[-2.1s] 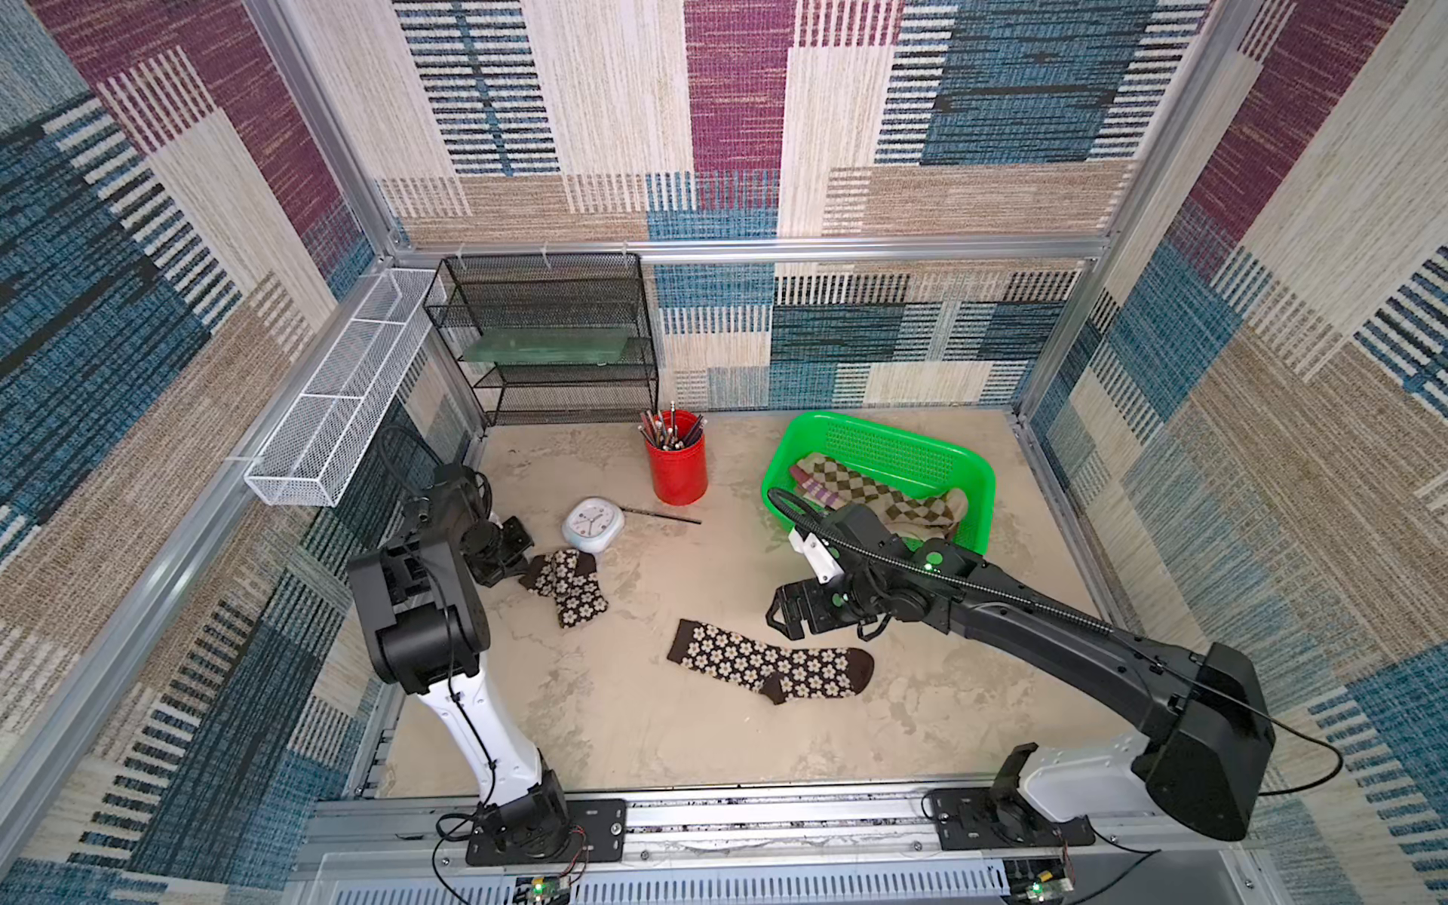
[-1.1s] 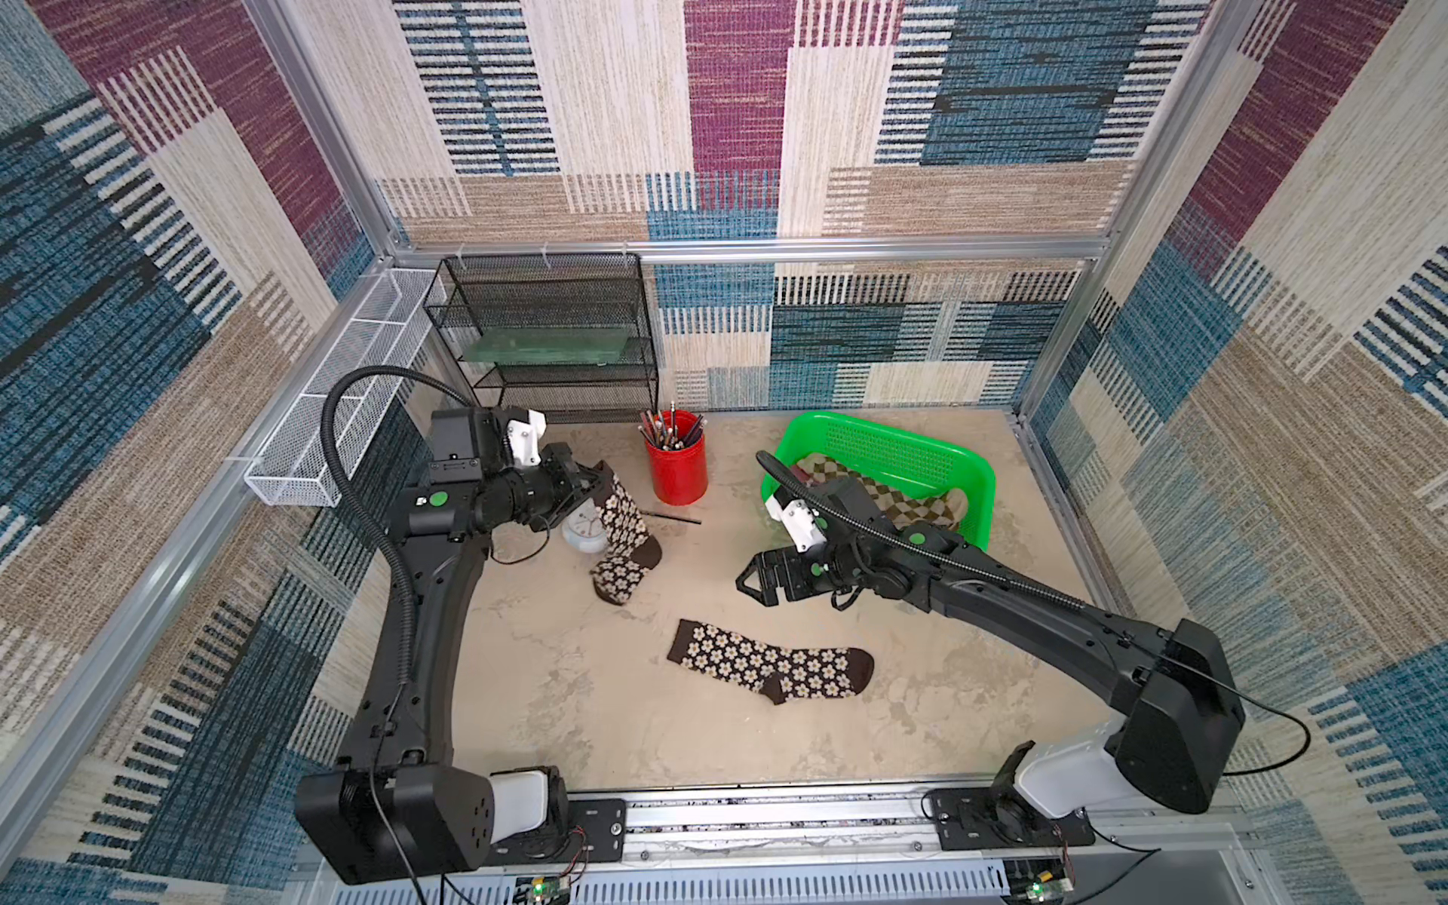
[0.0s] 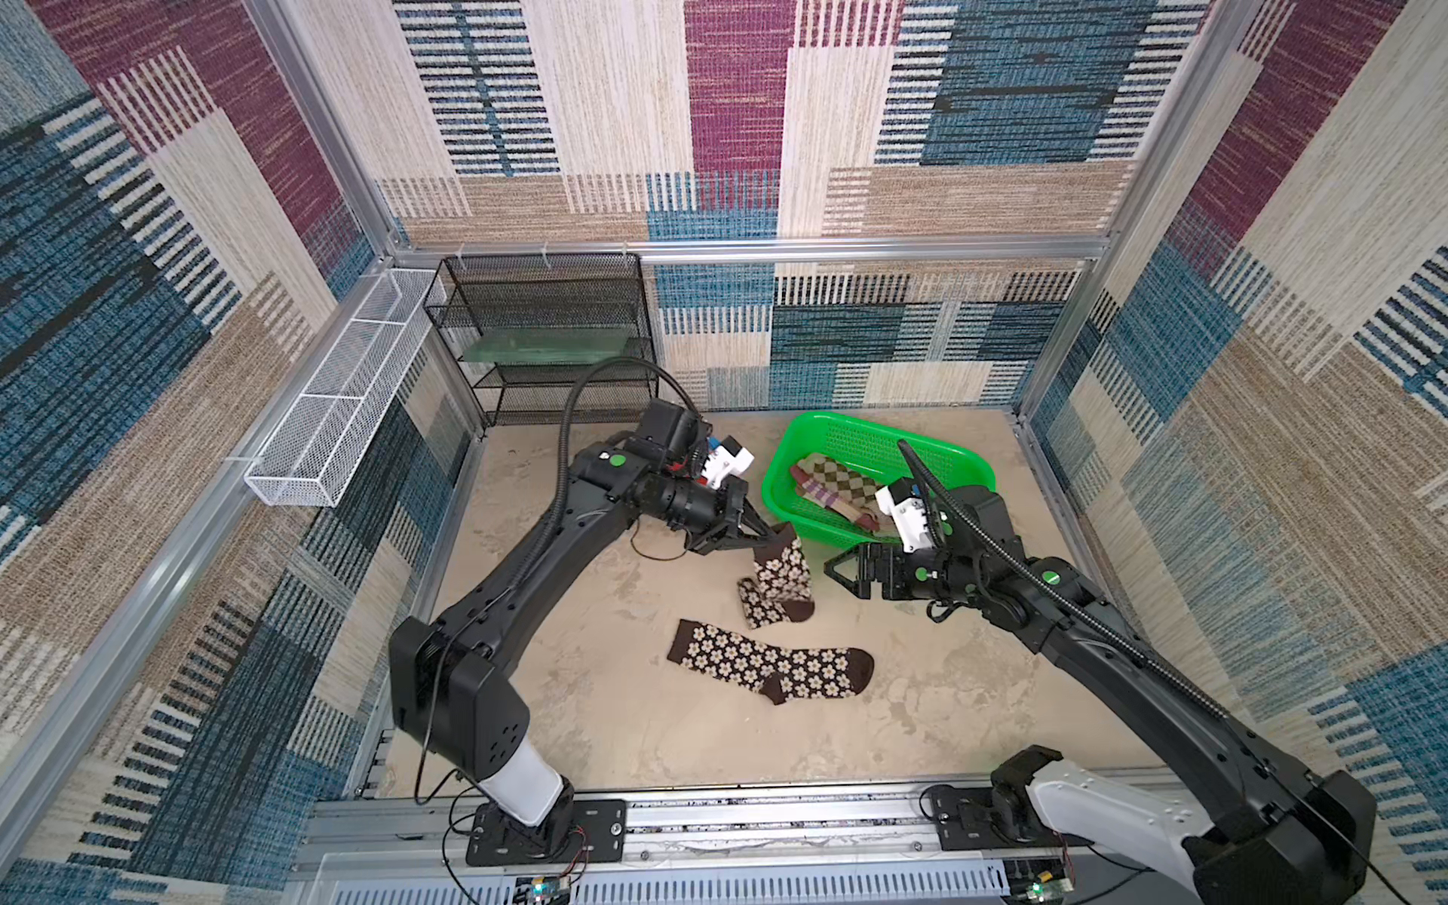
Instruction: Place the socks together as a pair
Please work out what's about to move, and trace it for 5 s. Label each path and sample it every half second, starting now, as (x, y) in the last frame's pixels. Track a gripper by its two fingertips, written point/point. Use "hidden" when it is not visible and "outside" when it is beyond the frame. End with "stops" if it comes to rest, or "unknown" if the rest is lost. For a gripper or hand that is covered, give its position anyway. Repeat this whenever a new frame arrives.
brown floral sock: (778, 581) (826, 604) (834, 608) (844, 615) (842, 618) (867, 613) (878, 600) (828, 614) (777, 624) (763, 627) (763, 626)
robot's left gripper: (776, 540)/(777, 539) (859, 561)/(860, 561) (872, 568)/(872, 568) (872, 573)/(873, 573) (874, 571)/(875, 570) (873, 556)/(886, 551) (698, 462)/(744, 442) (595, 566)/(649, 544) (610, 588)/(660, 572) (646, 607)/(687, 592) (650, 641)/(683, 626)
robot's right gripper: (825, 568)/(867, 569) (859, 596)/(896, 593) (871, 587)/(902, 584) (867, 596)/(875, 589) (873, 595)/(873, 595) (884, 580)/(885, 579) (925, 535)/(926, 534) (774, 603)/(776, 602) (699, 599)/(723, 588) (802, 599)/(835, 598) (834, 615)/(862, 615)

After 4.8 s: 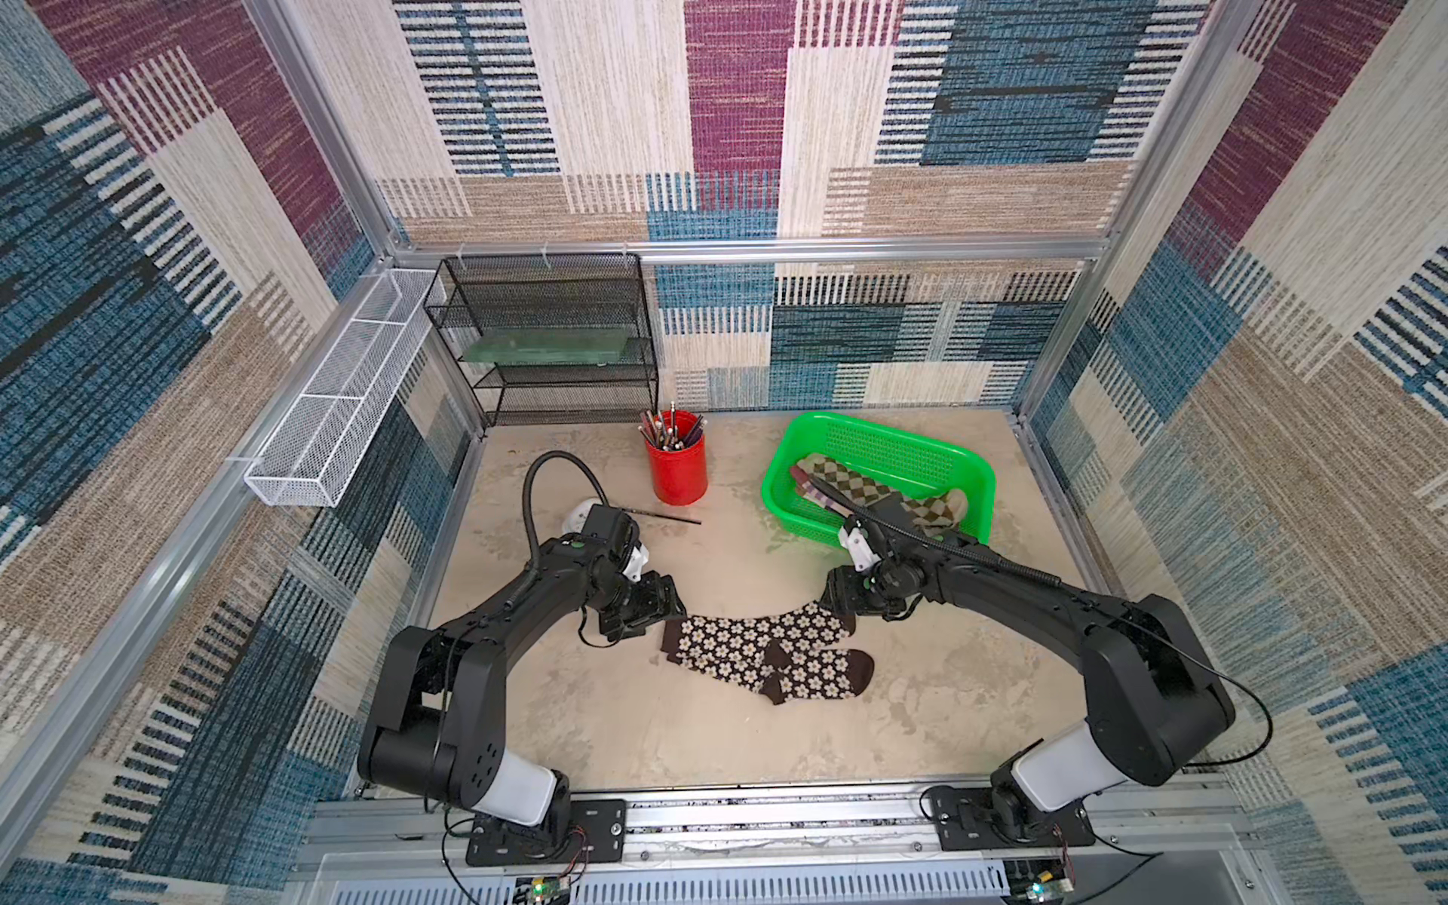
brown floral sock: (763, 627) (764, 624) (766, 625) (771, 638) (776, 652) (781, 663) (783, 663) (812, 574) (867, 491) (875, 493) (862, 493)
brown floral sock: (771, 665) (773, 665) (774, 665) (775, 666) (775, 667) (777, 667) (783, 667) (812, 579) (865, 496) (872, 497) (860, 495)
tan checkered socks: (880, 498) (880, 498) (880, 498) (880, 498) (880, 498) (880, 498) (880, 498) (880, 498) (878, 499) (866, 502) (846, 500)
robot's left gripper: (648, 629)/(685, 614) (665, 634)/(685, 624) (678, 610)/(678, 610) (685, 591)/(685, 591) (691, 614)/(692, 614) (665, 640)/(702, 629) (695, 651)/(709, 646) (741, 530)/(741, 529) (819, 418)/(820, 418) (799, 457)/(835, 440) (721, 411)/(770, 402)
robot's right gripper: (822, 604)/(853, 605) (841, 618)/(854, 618) (847, 600)/(849, 601) (860, 626)/(862, 627) (869, 666)/(871, 667) (860, 669)/(893, 679) (855, 663)/(865, 667) (885, 572)/(887, 573) (938, 502)/(941, 503) (933, 480)/(963, 501) (947, 493)/(996, 514)

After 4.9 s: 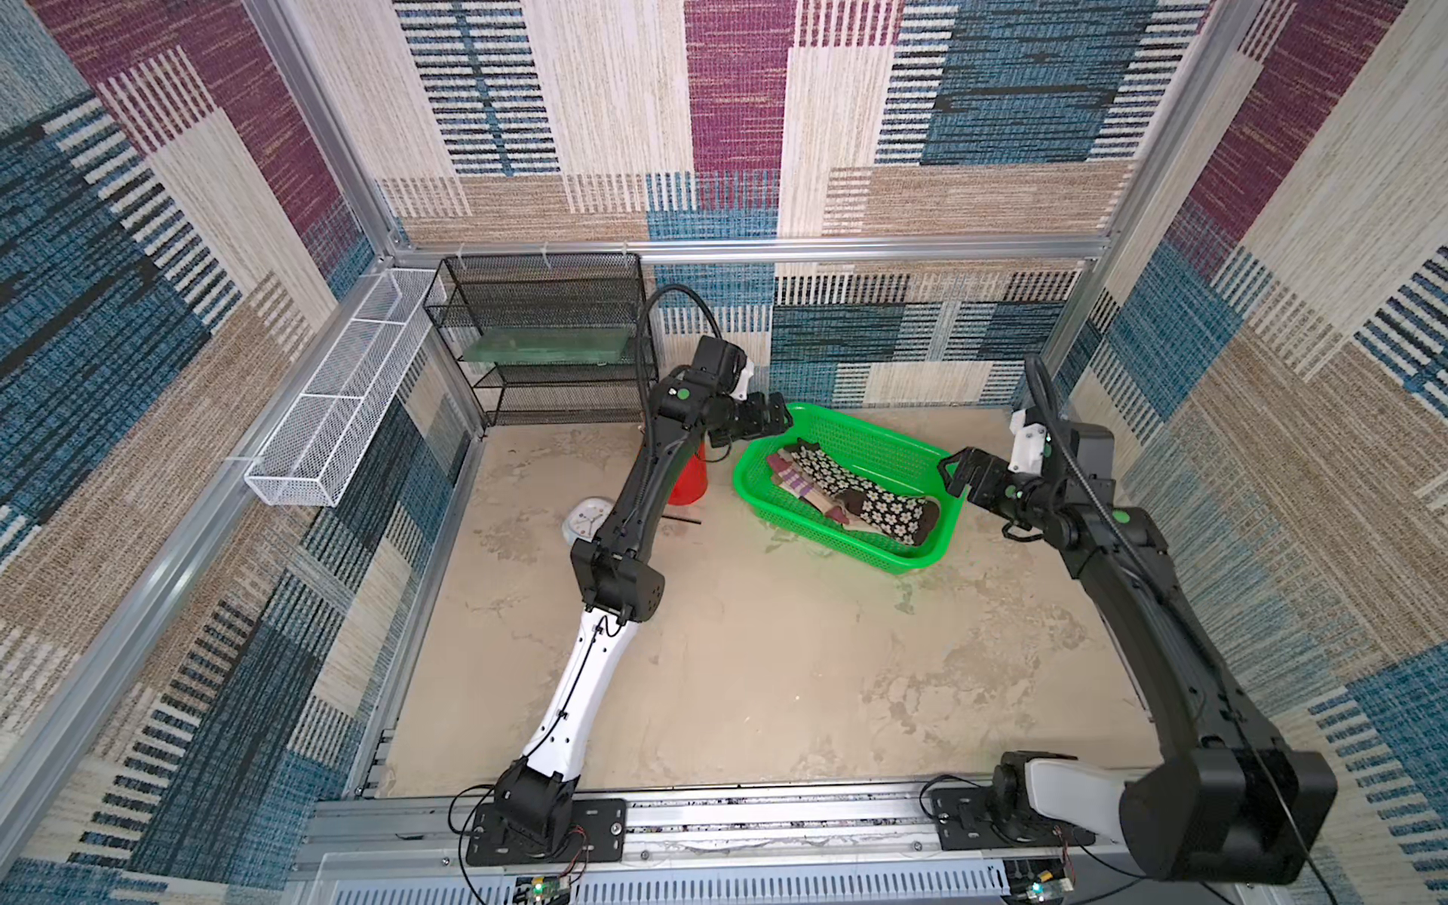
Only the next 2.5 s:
robot's left gripper: (745, 430)/(791, 420) (583, 392)/(645, 380) (519, 594)/(581, 576) (541, 568)/(595, 561) (552, 541)/(605, 540) (552, 542)/(605, 541)
robot's right gripper: (943, 465)/(991, 487) (937, 529)/(985, 548) (927, 535)/(977, 551) (935, 534)/(991, 543) (954, 521)/(1010, 534) (954, 520)/(1009, 533)

